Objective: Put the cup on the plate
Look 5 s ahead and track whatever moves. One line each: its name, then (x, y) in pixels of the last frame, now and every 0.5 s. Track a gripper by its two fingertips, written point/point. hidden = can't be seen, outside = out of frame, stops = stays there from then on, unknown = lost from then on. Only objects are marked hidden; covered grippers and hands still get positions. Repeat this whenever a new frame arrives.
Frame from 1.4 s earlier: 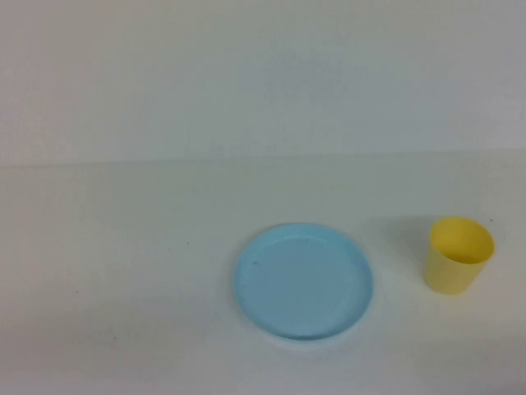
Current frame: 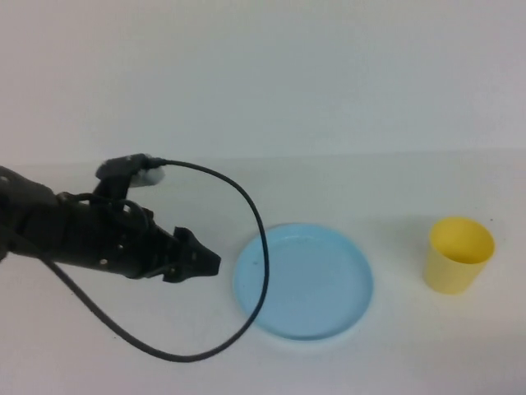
light blue plate: (303, 281) (303, 281) (303, 281) (303, 281) (303, 303) (322, 254) (342, 261) (350, 273) stops
robot's left gripper: (197, 264)/(222, 267) (221, 280)/(247, 285) (232, 270)/(249, 273) (234, 274)/(250, 277) (249, 286)/(251, 286) (263, 218)/(264, 218) (291, 231)/(291, 231) (299, 220)/(312, 223) (315, 36)/(315, 36) outside outside

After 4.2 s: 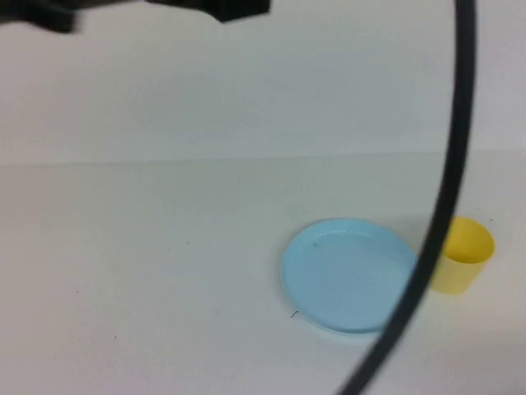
robot's right gripper: outside outside outside outside outside outside outside outside outside (497, 174)/(518, 169) (479, 229)/(502, 222)

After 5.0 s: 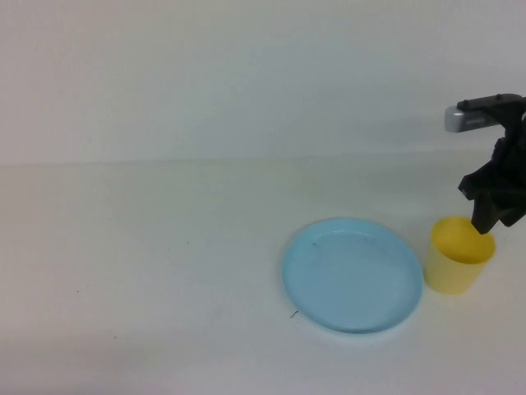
yellow cup: (458, 254) (458, 254) (466, 248) (401, 215) (373, 235) (371, 250) stops
robot's right gripper: (479, 229)/(502, 222) (476, 239)/(498, 232) (482, 242)/(484, 242) (422, 188)/(424, 187) (385, 226)/(387, 225) (385, 244)/(387, 243) (376, 155)/(390, 149) outside outside outside outside

